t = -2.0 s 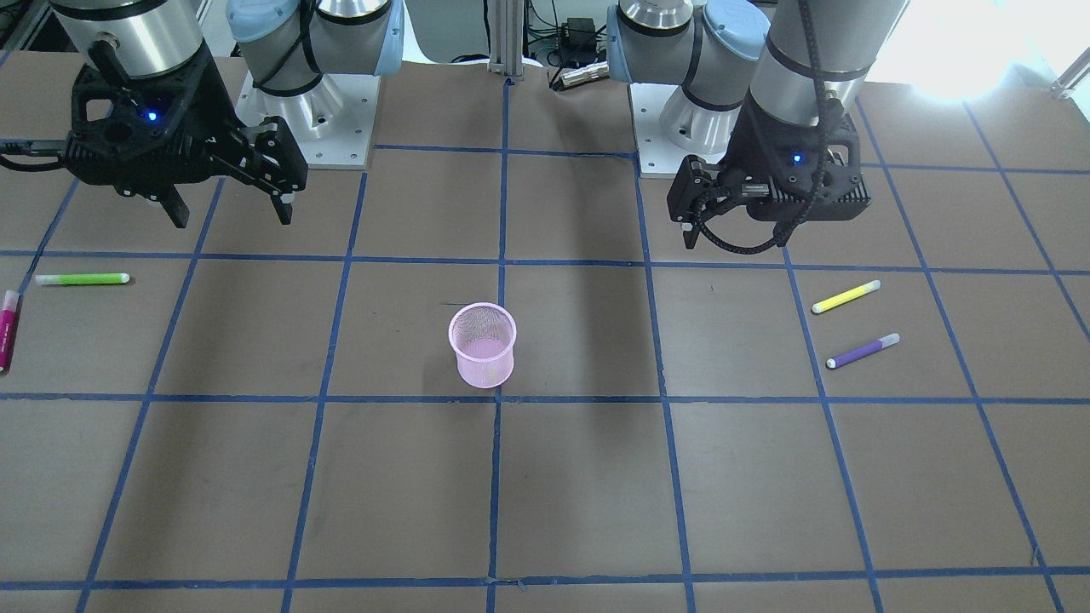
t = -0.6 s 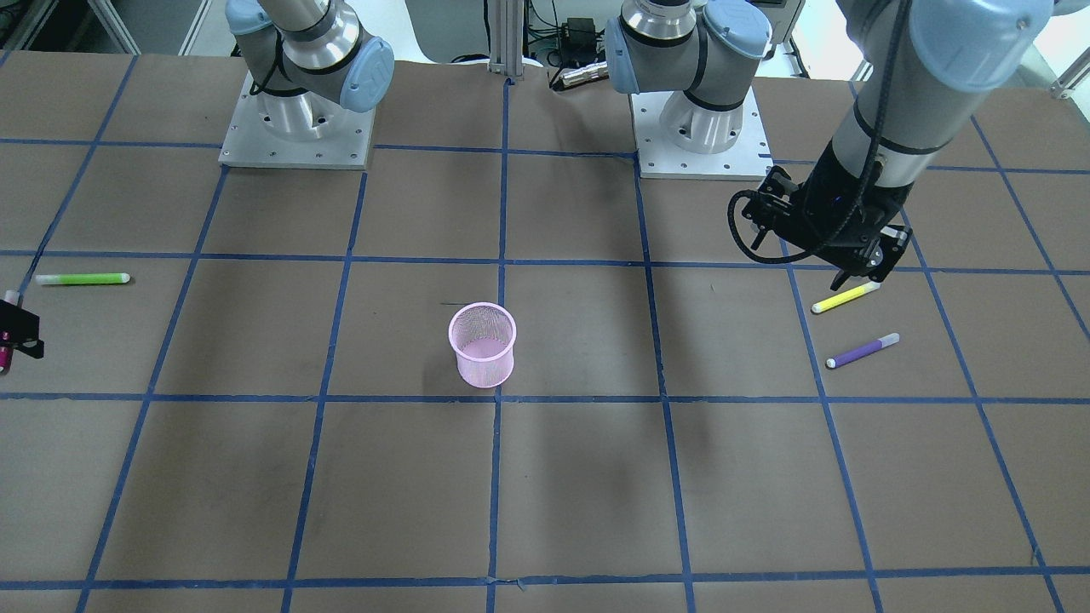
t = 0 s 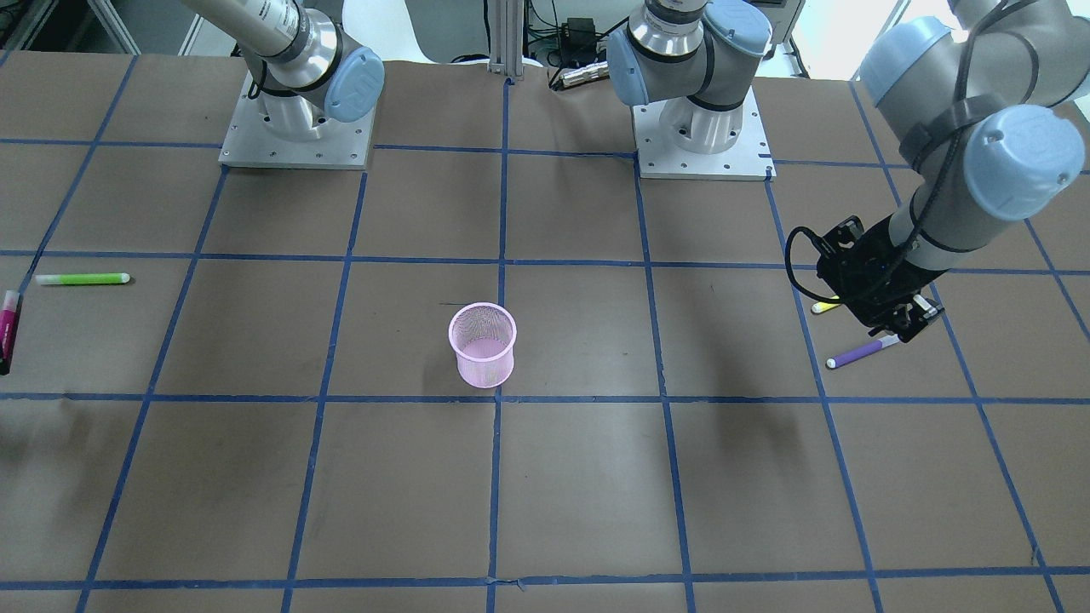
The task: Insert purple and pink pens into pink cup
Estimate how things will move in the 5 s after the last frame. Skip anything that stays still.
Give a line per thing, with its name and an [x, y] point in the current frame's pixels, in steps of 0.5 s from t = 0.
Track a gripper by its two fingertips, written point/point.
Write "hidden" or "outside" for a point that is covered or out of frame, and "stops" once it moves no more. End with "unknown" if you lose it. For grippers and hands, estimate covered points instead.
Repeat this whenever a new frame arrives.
pink pen: [7, 332] [7, 332] hidden hidden hidden hidden [253, 324] [363, 322] [473, 320] [483, 328] [481, 337]
robot's left gripper: [869, 327]/[822, 275] [866, 359]/[836, 303] [872, 379]/[850, 323] [863, 378]/[840, 329] [857, 378]/[835, 333] [852, 374]/[834, 337] [846, 371]/[831, 340] [841, 362]/[836, 352] [849, 363]/[845, 355] [853, 365]/[849, 357] [835, 373]/[829, 366]
robot's right gripper: [1, 371]/outside [23, 353]/outside [28, 346]/outside [8, 349]/outside outside [81, 358]/[67, 365] [306, 322]/[291, 329] [458, 307]/[444, 313] [491, 324]/[478, 328] [489, 343]/[475, 347] [487, 349]/[422, 365]

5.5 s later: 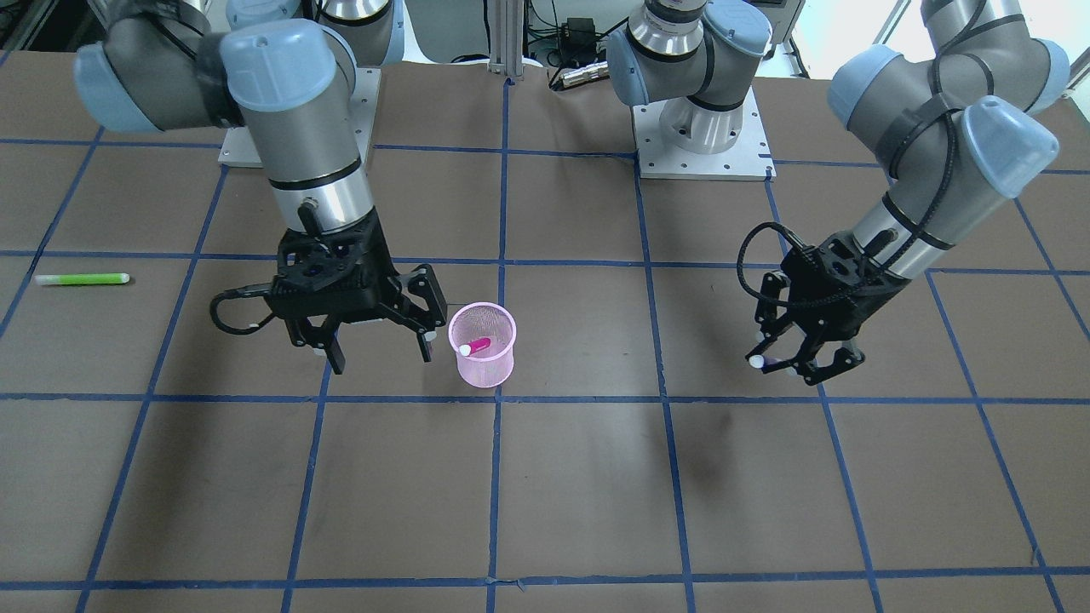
purple pen: [761, 359] [664, 339] [584, 325] [543, 323] [502, 322] [483, 321] [475, 321] [474, 324] [477, 345] stops
robot's left gripper: [763, 371]/[756, 363] [650, 338]/[644, 329] [570, 328]/[563, 318] [514, 320]/[507, 310] [494, 326]/[488, 317] [480, 329]/[474, 320] [493, 347]/[466, 303] [523, 375]/[474, 315] [554, 370]/[491, 315] [655, 310]/[580, 274] [746, 249]/[668, 231]
robot's right gripper: [428, 358]/[348, 370] [347, 275]/[262, 280] [322, 207]/[234, 208] [305, 208]/[217, 207] stops

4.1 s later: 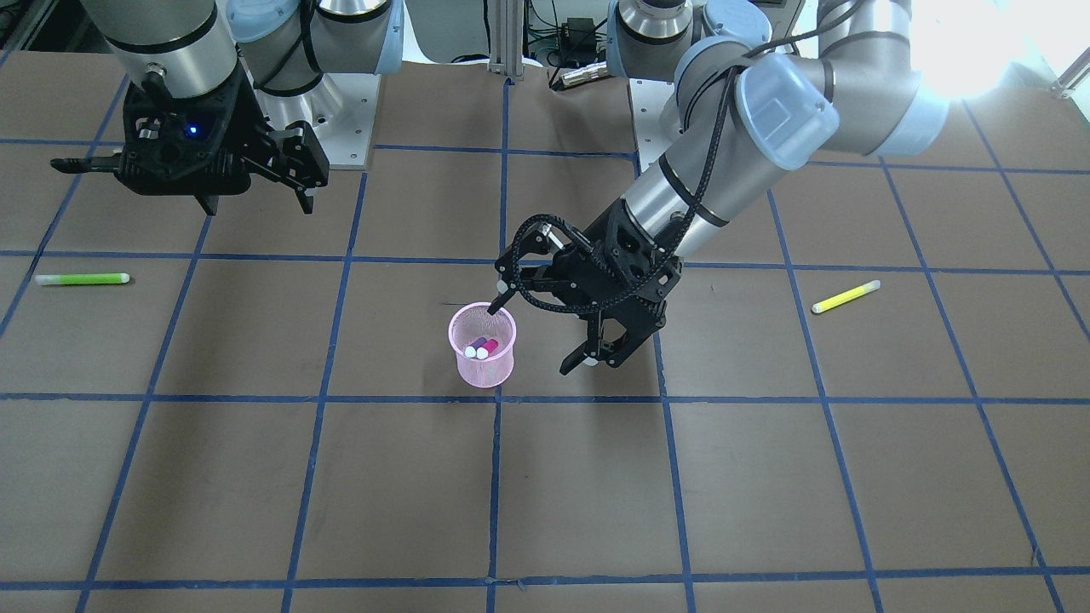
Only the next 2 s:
robot's left gripper: [561, 364]/[496, 310] [668, 302]/[593, 269] [755, 249]/[676, 232] [790, 265]/[708, 257] [796, 272]/[713, 267]
robot's right gripper: [306, 208]/[218, 209] [306, 207]/[218, 208] [309, 206]/[221, 208] [287, 211]/[199, 210] [270, 210]/[181, 207]

